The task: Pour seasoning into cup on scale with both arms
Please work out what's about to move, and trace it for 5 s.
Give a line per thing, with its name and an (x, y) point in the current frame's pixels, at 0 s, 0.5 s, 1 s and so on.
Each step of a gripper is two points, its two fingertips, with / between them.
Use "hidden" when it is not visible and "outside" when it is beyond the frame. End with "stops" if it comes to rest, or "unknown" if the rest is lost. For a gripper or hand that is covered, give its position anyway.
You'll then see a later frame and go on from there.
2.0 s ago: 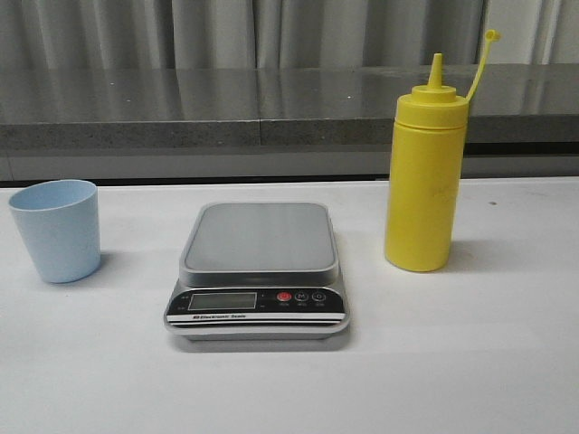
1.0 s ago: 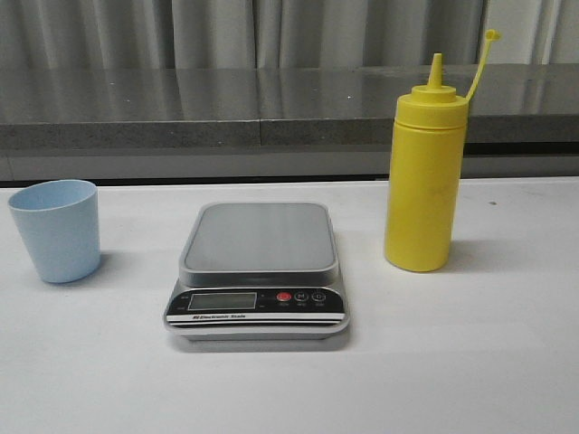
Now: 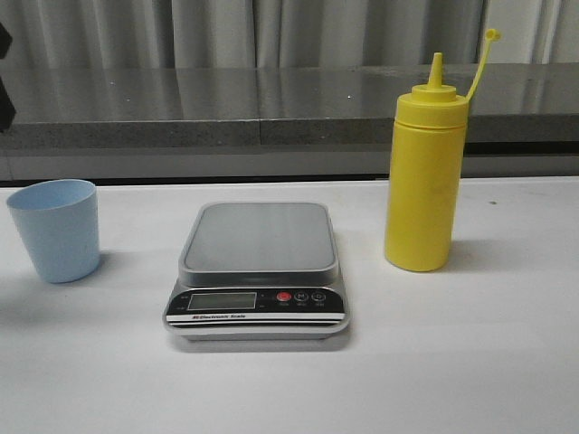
light blue cup: (57, 231) (57, 231) (116, 191) (175, 150) (225, 129) (240, 180) (242, 190) stops
robot's left gripper: outside outside/(31, 193) (8, 219)/(28, 217) (48, 159)/(52, 159) (207, 108)/(210, 108) (215, 159)/(225, 160) (201, 103)/(230, 104) outside outside outside outside

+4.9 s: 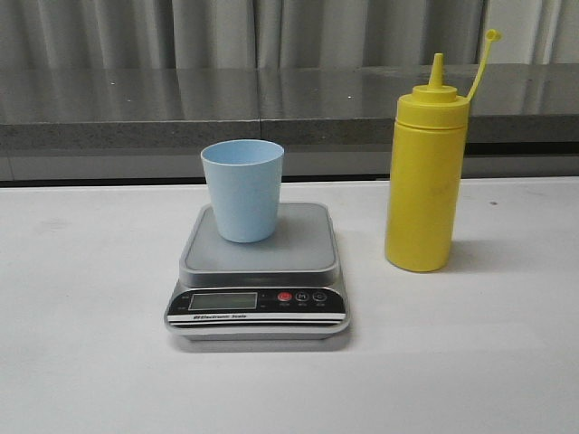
yellow squeeze bottle: (426, 175) (426, 175) (426, 175) (426, 175) (426, 175) (428, 166) (430, 158) (416, 122) (385, 91) (356, 87) (361, 92)
robot's right gripper: outside outside (542, 125)/outside (455, 138)/(516, 141) (401, 150)/(453, 150) (384, 167)/(432, 167) (388, 158)/(430, 158) (370, 134)/(405, 110) (358, 113)/(372, 67) (340, 117)/(330, 66) (346, 119)/(328, 71)

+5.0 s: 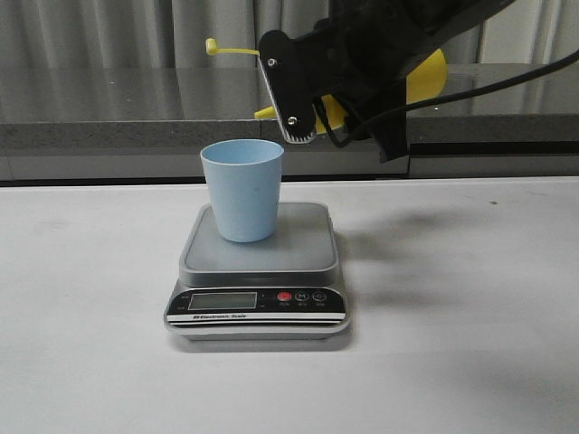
yellow squeeze bottle: (361, 92) (386, 107) (405, 125) (414, 145) (423, 166) (424, 170) stops
robot's right gripper: (346, 119)/(328, 71) (350, 113)/(376, 73) (389, 114)/(431, 100) (398, 145)/(440, 138) (393, 152)/(441, 144) (407, 152)/(461, 142) (527, 121)/(530, 120) outside outside stops

